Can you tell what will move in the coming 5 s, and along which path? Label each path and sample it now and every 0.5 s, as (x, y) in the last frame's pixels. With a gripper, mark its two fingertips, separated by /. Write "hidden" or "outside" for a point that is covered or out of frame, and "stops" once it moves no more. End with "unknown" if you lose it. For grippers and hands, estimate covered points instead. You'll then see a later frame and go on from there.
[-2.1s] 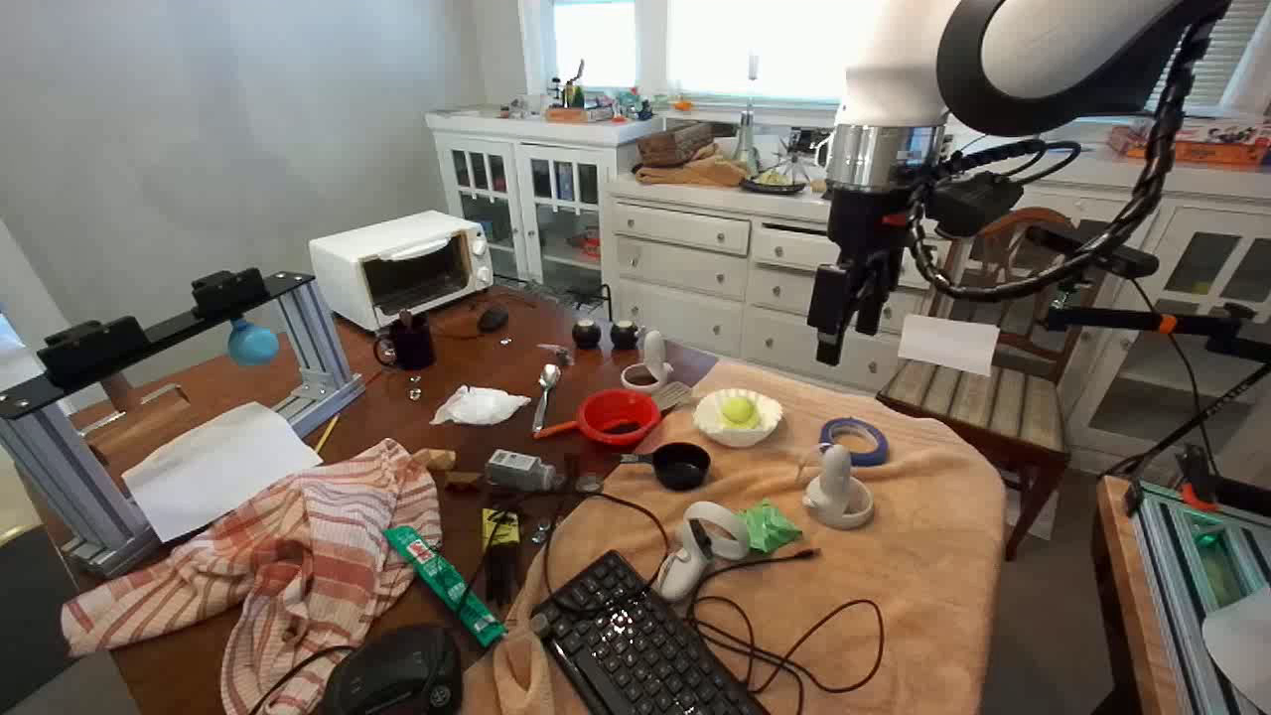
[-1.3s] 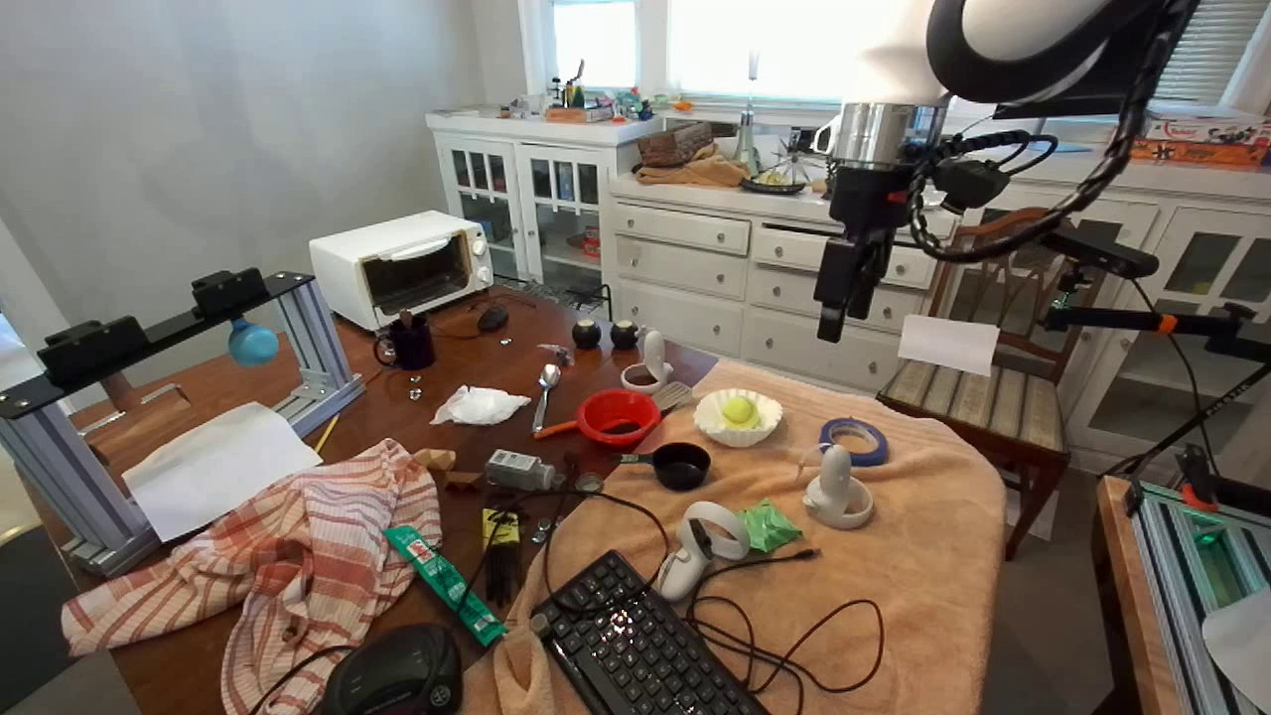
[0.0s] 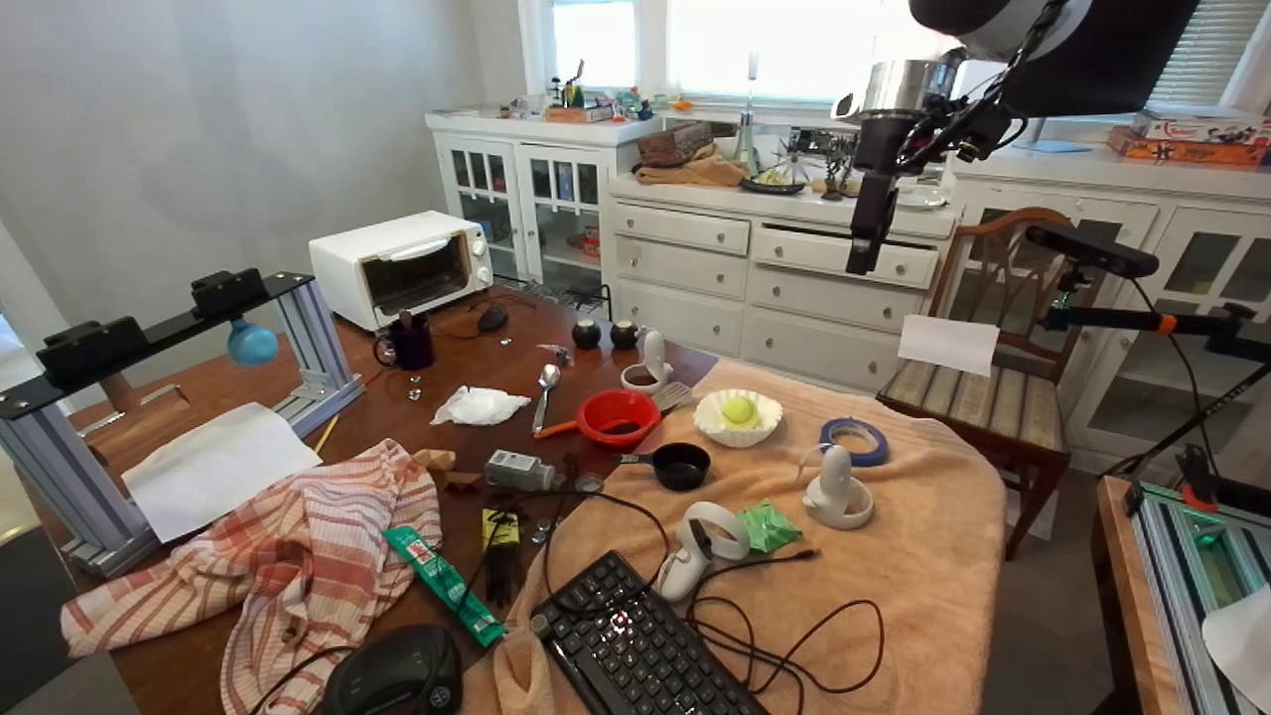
gripper: (866, 271)/(858, 275) (866, 271)/(858, 275) (851, 247)/(848, 249) (824, 235)/(819, 231) (823, 235)/(817, 231) (824, 191)/(817, 187) (823, 195)/(815, 190) (823, 194)/(815, 189) (810, 195)/(802, 192) (764, 249)/(753, 251) (745, 297)/(729, 298)

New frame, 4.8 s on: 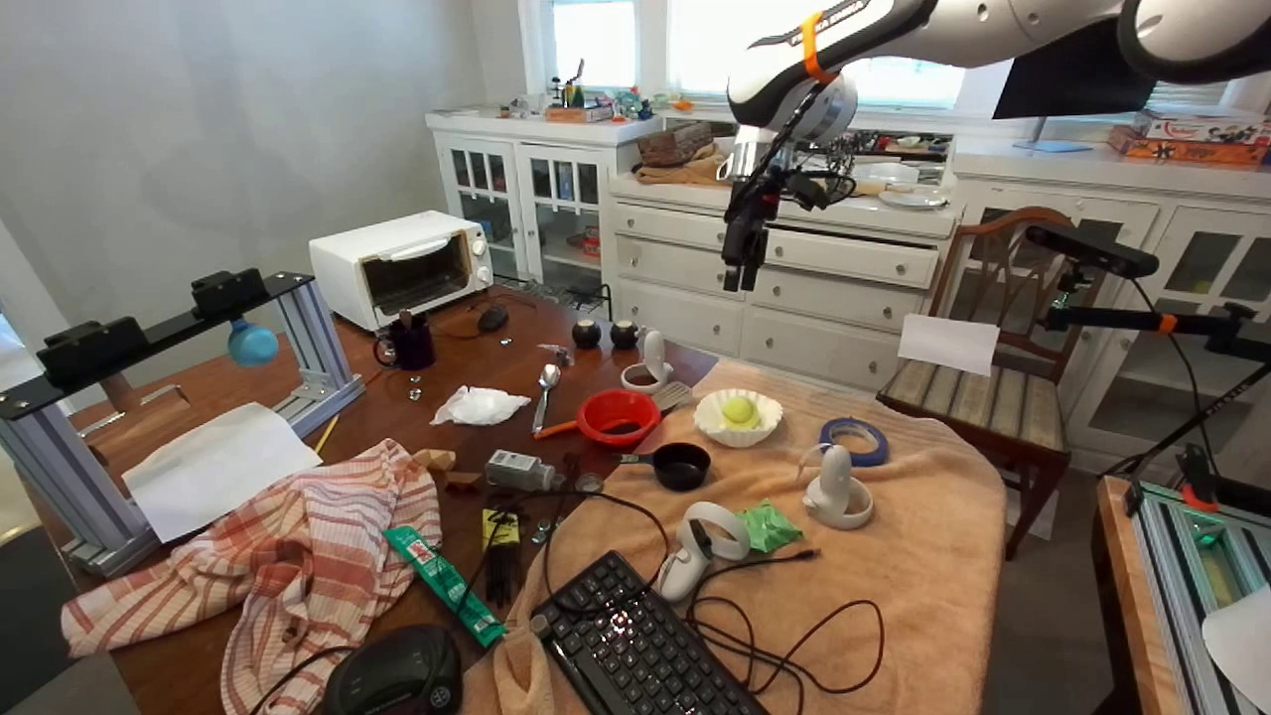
gripper: (749, 290)/(734, 292) (743, 294)/(727, 295) (734, 354)/(716, 355) (713, 371)/(686, 372) (710, 372)/(682, 372) (692, 389)/(661, 388) (681, 401)/(648, 398) (666, 410)/(642, 407) (660, 417)/(636, 414) (651, 418)/(642, 417) (646, 415)/(645, 415)

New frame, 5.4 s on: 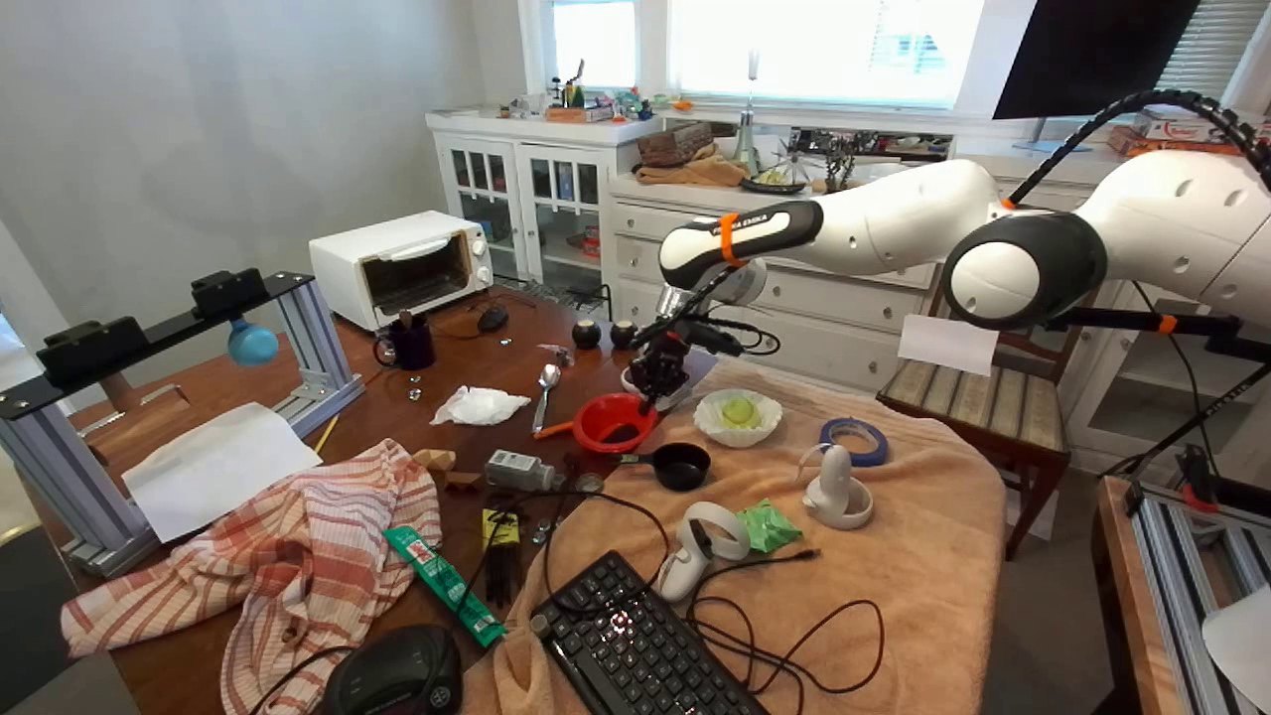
red bowl with dark contents: (616, 423) (622, 422) (620, 409) (620, 394) (632, 379) (633, 377) (641, 369) (655, 374) (668, 384) stops
gripper: (647, 415)/(646, 415) (652, 412)/(651, 412) (651, 399)/(650, 399) (649, 385)/(648, 385) (662, 369)/(661, 368) (662, 368)/(661, 368) (671, 359)/(671, 359) (684, 359)/(683, 358) (694, 371)/(694, 371) stops

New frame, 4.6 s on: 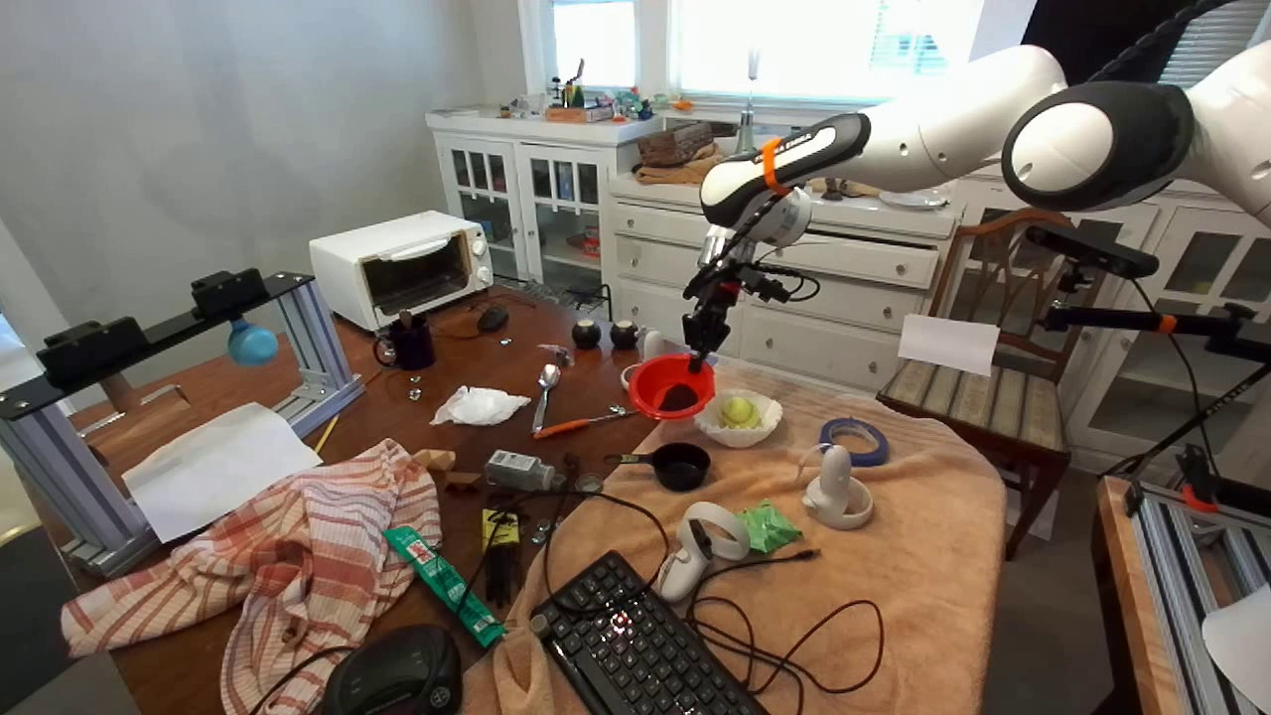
red bowl with dark contents: (673, 387) (673, 389) (685, 397) (697, 405) (692, 409) (681, 403) (675, 404) (671, 409) (672, 406) stops

